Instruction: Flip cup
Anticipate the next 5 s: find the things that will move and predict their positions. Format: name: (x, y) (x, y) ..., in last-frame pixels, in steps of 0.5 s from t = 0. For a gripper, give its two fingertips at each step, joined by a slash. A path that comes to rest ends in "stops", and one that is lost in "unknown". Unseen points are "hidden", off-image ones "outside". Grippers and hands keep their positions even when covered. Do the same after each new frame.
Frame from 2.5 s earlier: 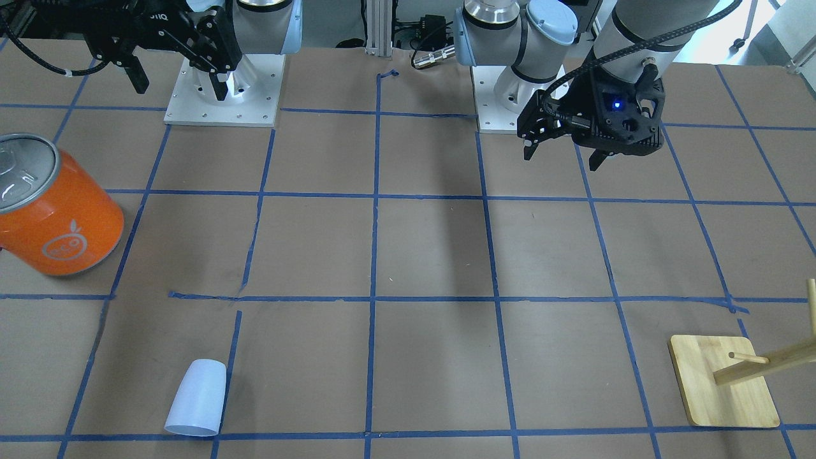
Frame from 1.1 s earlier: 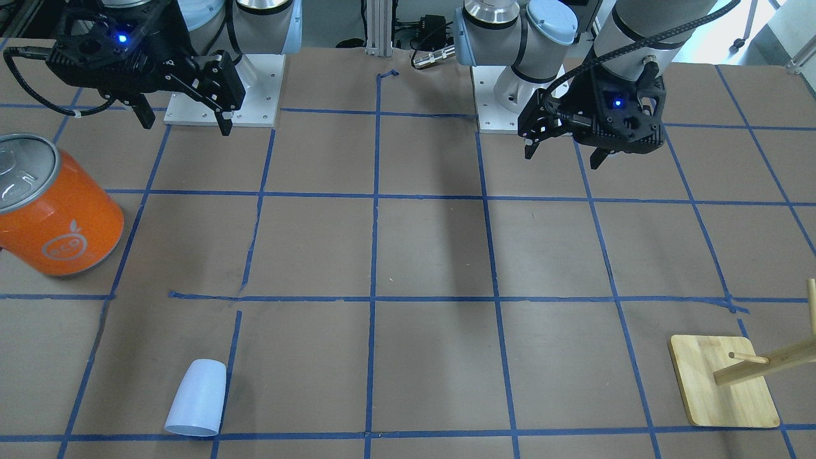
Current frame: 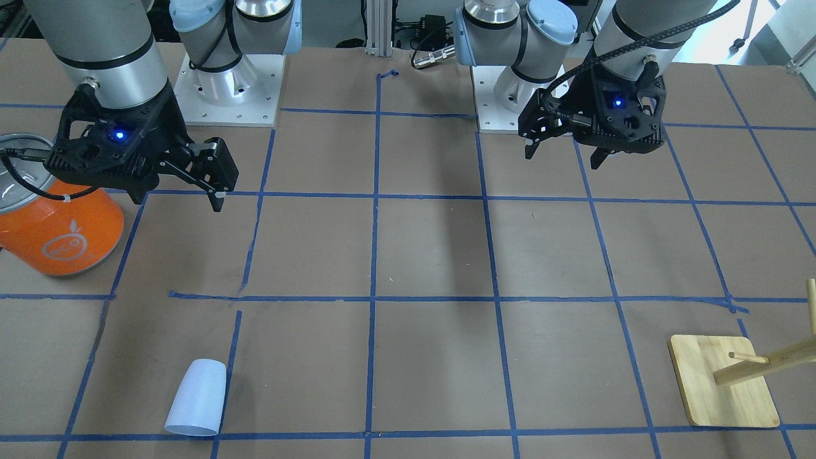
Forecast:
light blue cup: (198, 398) (198, 398) (198, 398) (198, 398) (198, 398) (199, 398) (200, 398) (202, 395) (204, 391) (218, 380) (274, 358)
robot's right gripper: (218, 209)/(147, 203) (211, 271)/(141, 264) (216, 361)/(153, 355) (230, 394)/(173, 388) (231, 407)/(177, 401) (232, 417)/(178, 411) (233, 417)/(180, 412) (221, 409)/(193, 406) (213, 398)/(199, 397) (224, 388)/(211, 388) (282, 354)/(269, 360)

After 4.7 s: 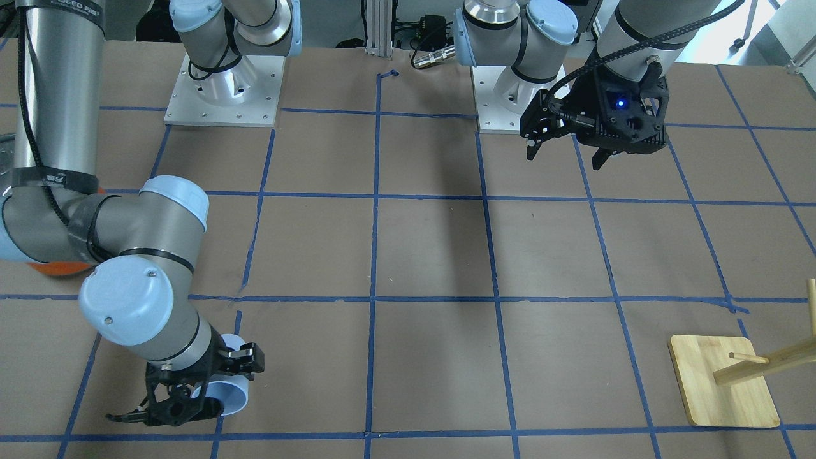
light blue cup: (226, 375) (303, 347) (357, 315) (372, 303) (377, 297) (382, 290) (389, 286) (391, 286) (392, 287) (396, 288) (400, 288)
robot's right gripper: (236, 379)/(223, 380) (308, 341)/(296, 348) (363, 308)/(354, 318) (387, 295)/(384, 305) (390, 283)/(391, 293) (390, 284)/(390, 293) (392, 284)/(392, 293) (401, 281)/(401, 290) (396, 283)/(396, 293) (405, 273)/(406, 293) (401, 265)/(401, 304)

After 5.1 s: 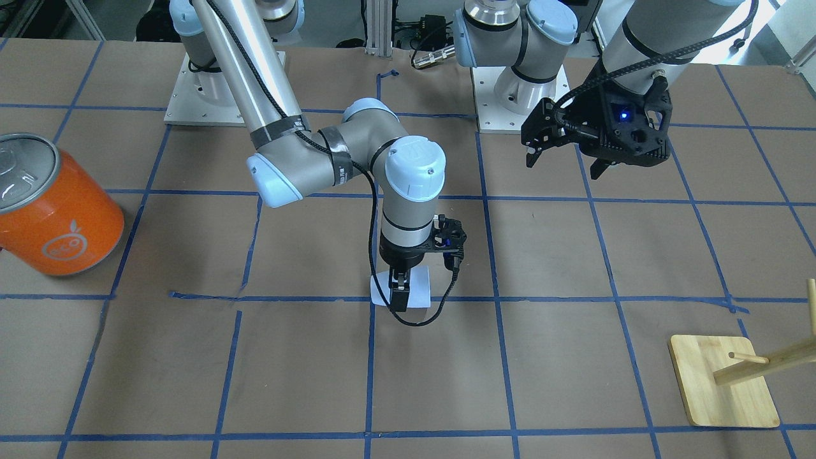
light blue cup: (400, 288) (401, 290) (402, 292) (402, 292) (402, 292) (401, 292) (400, 293) (440, 309) (501, 334) (560, 355) (597, 365)
robot's left gripper: (589, 175)/(530, 165) (565, 216)/(514, 200) (511, 267)/(472, 252) (467, 294)/(437, 280) (438, 285)/(412, 272) (424, 281)/(400, 268) (410, 283)/(406, 280) (416, 289)/(413, 288) (489, 316)/(486, 315) (576, 343)/(574, 342) (583, 354)/(580, 352)
robot's right gripper: (397, 266)/(397, 306) (365, 267)/(356, 308) (306, 259)/(281, 299) (258, 229)/(210, 266) (225, 191)/(158, 211) (230, 186)/(163, 196) (243, 187)/(178, 197) stops

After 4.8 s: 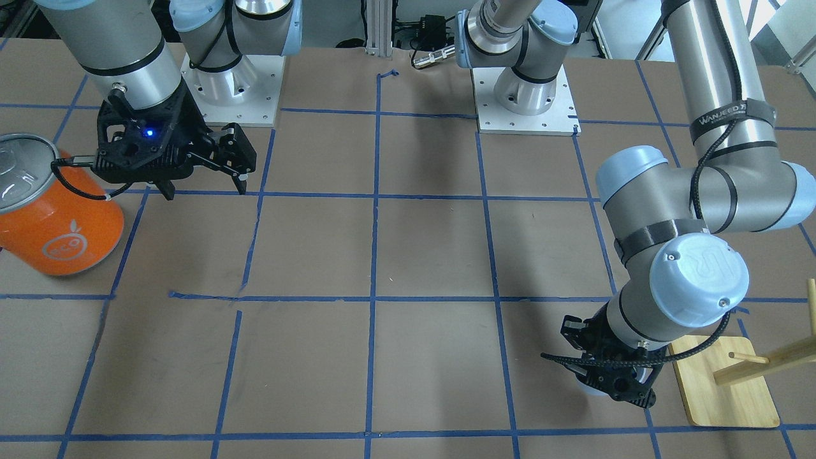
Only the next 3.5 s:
light blue cup: (599, 368) (592, 358) (588, 351) stops
robot's left gripper: (589, 355)/(586, 354) (576, 341)/(573, 340) (574, 339)/(571, 337) (587, 341)/(567, 333) (616, 333)/(561, 310) (607, 243)/(545, 223) (576, 197)/(513, 184) (575, 207)/(511, 194)

